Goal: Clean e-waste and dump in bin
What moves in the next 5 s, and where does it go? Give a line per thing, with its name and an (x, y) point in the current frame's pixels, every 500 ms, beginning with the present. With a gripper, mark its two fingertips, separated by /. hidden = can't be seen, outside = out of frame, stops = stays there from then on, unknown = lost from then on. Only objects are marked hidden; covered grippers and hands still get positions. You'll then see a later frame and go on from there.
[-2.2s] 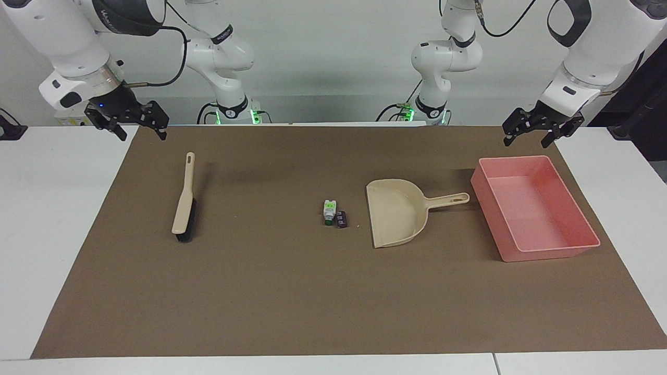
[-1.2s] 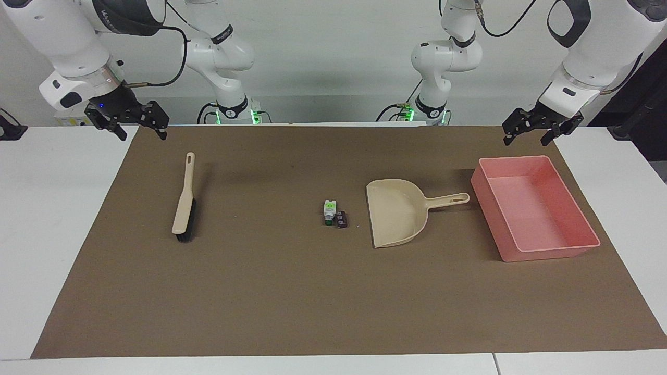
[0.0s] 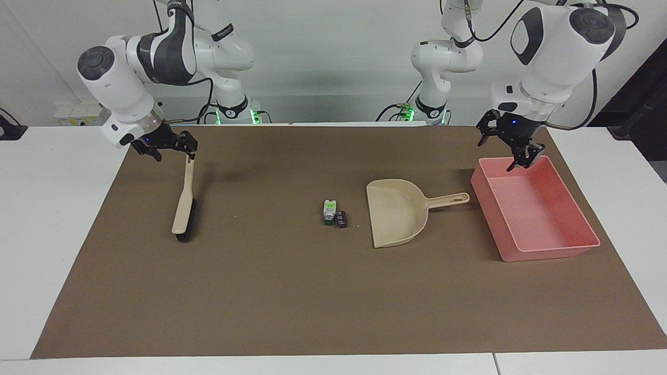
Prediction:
beige hand brush: (185, 203) (185, 203) (185, 203) (185, 203) (186, 203) (189, 200) (213, 195) (236, 197) (273, 194) (288, 201) (310, 202)
beige dustpan: (402, 210) (402, 210) (402, 210) (402, 210) (402, 211) (402, 216) (404, 211) (407, 207) (395, 206) (387, 207) (387, 207)
robot's left gripper: (483, 146)/(509, 169) (458, 166)/(471, 192) (439, 187)/(449, 211) (433, 192)/(443, 215) (429, 196)/(440, 216) (431, 204)/(435, 211) (434, 197)/(438, 206) (439, 194)/(442, 203) (426, 195)/(428, 204) (417, 199)/(418, 207) (417, 199)/(419, 207)
robot's right gripper: (161, 160)/(192, 158) (174, 175)/(201, 173) (174, 177)/(198, 176) (178, 177)/(199, 175) (186, 177)/(193, 176) (187, 172)/(194, 171) (211, 163)/(220, 163) (231, 167)/(239, 166) (266, 167)/(273, 166) (283, 175)/(291, 174) (305, 174)/(312, 174)

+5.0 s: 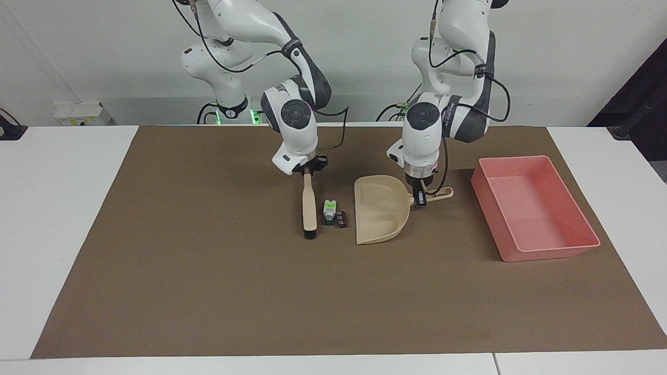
beige hand brush: (308, 202) (325, 199) (339, 198) (348, 197) (346, 196) (296, 200) (225, 204) (187, 208) (179, 208) stops
beige dustpan: (387, 207) (387, 207) (387, 206) (387, 206) (389, 207) (403, 207) (451, 201) (522, 196) (551, 193) (548, 194) (550, 186)
green and white push-button switch: (329, 213) (337, 212) (351, 211) (362, 214) (373, 217) (386, 217) (437, 213) (512, 211) (540, 209) (521, 216) (509, 222)
dark cylindrical capacitor: (342, 219) (346, 220) (358, 218) (375, 221) (390, 224) (401, 223) (462, 223) (540, 217) (562, 210) (525, 209) (501, 205)
robot's left gripper: (417, 199)/(419, 207) (417, 199)/(419, 207) (417, 198)/(419, 207) (417, 198)/(419, 207) (419, 200)/(420, 208) (432, 203)/(433, 211) (482, 193)/(486, 202) (561, 180)/(569, 188) (594, 173)/(601, 182) (585, 177)/(591, 186) (598, 166)/(604, 175)
robot's right gripper: (304, 175)/(311, 174) (320, 172)/(328, 172) (337, 171)/(344, 171) (350, 169)/(357, 169) (351, 168)/(359, 168) (290, 169)/(298, 169) (223, 172)/(230, 172) (186, 179)/(194, 179) (183, 179)/(190, 178) stops

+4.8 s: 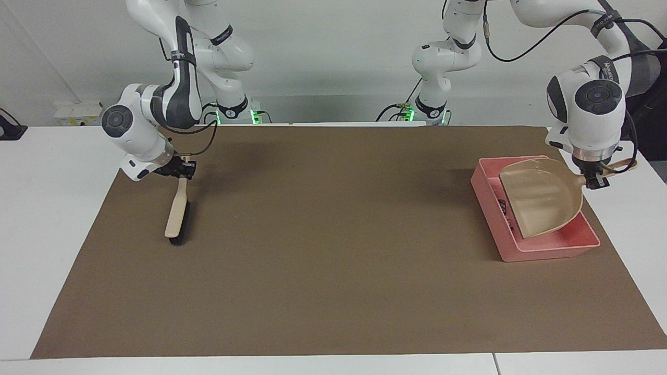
beige dustpan: (547, 193) (551, 180) (474, 191) (427, 204) (416, 207) stops
dark cylindrical capacitor: (502, 207) (499, 203) (497, 196) (499, 194) (504, 196) (514, 200) (524, 203) (540, 209) (547, 211) stops
robot's left gripper: (588, 175)/(593, 185) (592, 157)/(599, 166) (511, 175)/(515, 184) (455, 196)/(457, 204) (447, 201)/(449, 209) (445, 197)/(449, 213) (454, 182)/(470, 204) (472, 174)/(503, 183) (501, 152)/(537, 156) (515, 142)/(550, 143) (518, 141)/(552, 141)
robot's right gripper: (182, 178)/(189, 178) (175, 177)/(193, 177) (160, 178)/(190, 177) (146, 176)/(179, 174) (119, 148)/(158, 146) (110, 145)/(150, 144) (117, 147)/(156, 145) (118, 145)/(157, 143) (116, 139)/(156, 138) stops

